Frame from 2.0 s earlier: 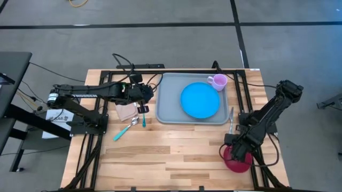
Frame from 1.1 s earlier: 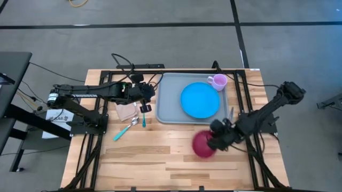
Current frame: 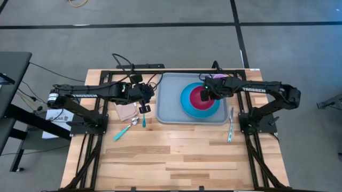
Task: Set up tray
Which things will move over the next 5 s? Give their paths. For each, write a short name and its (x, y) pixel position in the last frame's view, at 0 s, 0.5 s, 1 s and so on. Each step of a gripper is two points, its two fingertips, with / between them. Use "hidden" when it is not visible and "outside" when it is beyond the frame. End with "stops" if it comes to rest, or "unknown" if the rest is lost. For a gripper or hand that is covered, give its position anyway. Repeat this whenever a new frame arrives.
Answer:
pink folded napkin: (125, 103) (125, 103) (125, 103) (125, 103) (125, 103) (125, 103) (125, 103) (126, 103) (128, 111) stops
robot's left gripper: (149, 89)/(151, 94) (149, 89)/(150, 94) (141, 91)/(142, 96) (122, 98)/(123, 103) (120, 104)/(123, 108) (121, 105)/(125, 107) (126, 103)/(130, 105) (128, 107)/(131, 109) (129, 115)/(133, 117) (127, 120)/(130, 122) (131, 122)/(133, 126)
robot's right gripper: (213, 97)/(213, 97) (210, 100)/(212, 100) (206, 94)/(210, 93) (209, 99)/(212, 97) (202, 116)/(205, 112) (199, 116)/(202, 113) (197, 112)/(200, 108) (197, 109)/(200, 105) stops

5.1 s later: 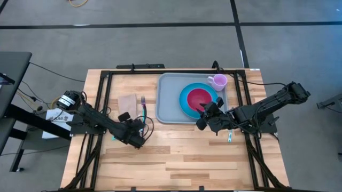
pink folded napkin: (128, 113) (128, 113) (128, 113) (128, 113) (128, 113) (129, 113) (129, 112) (135, 109) (162, 107) (168, 99) (166, 83)
robot's left gripper: (134, 123)/(136, 127) (138, 119)/(141, 123) (134, 117)/(139, 120) (136, 117)/(140, 121) (136, 118)/(140, 121) (137, 120)/(141, 123) (134, 121)/(138, 125) (136, 120)/(136, 120) (155, 106)/(155, 106) (160, 97)/(160, 97) (157, 75)/(157, 75)

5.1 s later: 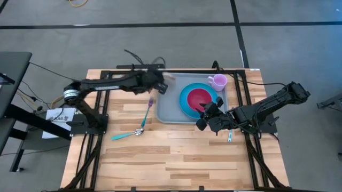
pink folded napkin: (166, 79) (168, 85) (169, 91) (171, 96) (171, 101) (172, 100) (171, 96) stops
robot's left gripper: (157, 79)/(157, 79) (171, 105)/(172, 107) (168, 102)/(169, 106) (165, 107)/(165, 107) (170, 113)/(170, 113) (172, 107)/(172, 107) (171, 97)/(171, 97) (172, 100)/(172, 100) (163, 95)/(163, 95) (132, 93)/(132, 93) (123, 123)/(123, 123)

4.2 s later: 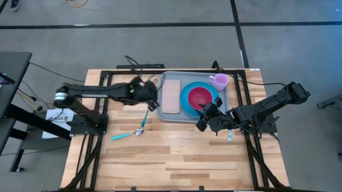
spoon with turquoise handle: (128, 134) (128, 134) (128, 134) (128, 134) (128, 134) (131, 135) (134, 137) (151, 122) (164, 103) (168, 97) (166, 94)
robot's left gripper: (152, 92)/(152, 92) (128, 106)/(128, 106) (124, 129)/(124, 129) (132, 132)/(133, 136) (129, 133)/(130, 138) (129, 132)/(130, 137) (132, 136)/(132, 137) (152, 122)/(153, 123) (166, 97)/(166, 97) (169, 95)/(170, 95) (168, 91)/(169, 91)

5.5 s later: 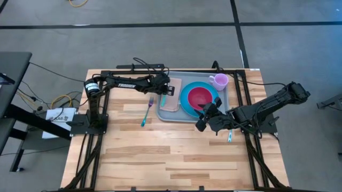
robot's left gripper: (166, 90)/(167, 90) (166, 88)/(167, 88) (165, 90)/(167, 90) (167, 89)/(169, 89) (169, 86)/(171, 86) (144, 75)/(146, 77) (140, 86)/(142, 87) (145, 96)/(146, 97) (143, 107)/(145, 109) (147, 111)/(148, 112) (148, 108)/(149, 110)
robot's right gripper: (195, 110)/(198, 105) (195, 110)/(198, 105) (194, 110)/(198, 106) (194, 110)/(197, 106) (194, 110)/(197, 106) (198, 113)/(202, 110) (216, 127)/(220, 126) (216, 127)/(221, 126) (215, 125)/(220, 123) (203, 111)/(208, 109) (199, 112)/(203, 109)

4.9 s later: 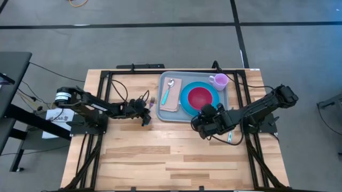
iridescent fork: (148, 111) (146, 108) (159, 97) (166, 96) (173, 95) stops
robot's left gripper: (148, 109)/(150, 111) (147, 107)/(148, 107) (160, 95)/(160, 95) (173, 93)/(173, 93) (177, 93)/(178, 93) (176, 92)/(177, 92) (172, 87)/(173, 88) (141, 71)/(142, 71) (132, 70)/(133, 70) stops
robot's right gripper: (199, 112)/(203, 109) (198, 112)/(203, 109) (198, 112)/(202, 110) (196, 113)/(200, 110) (196, 111)/(200, 108) (196, 112)/(200, 109) (199, 115)/(203, 112) (224, 122)/(229, 121) (227, 128)/(231, 129) (229, 124)/(234, 124) (228, 125)/(232, 125)

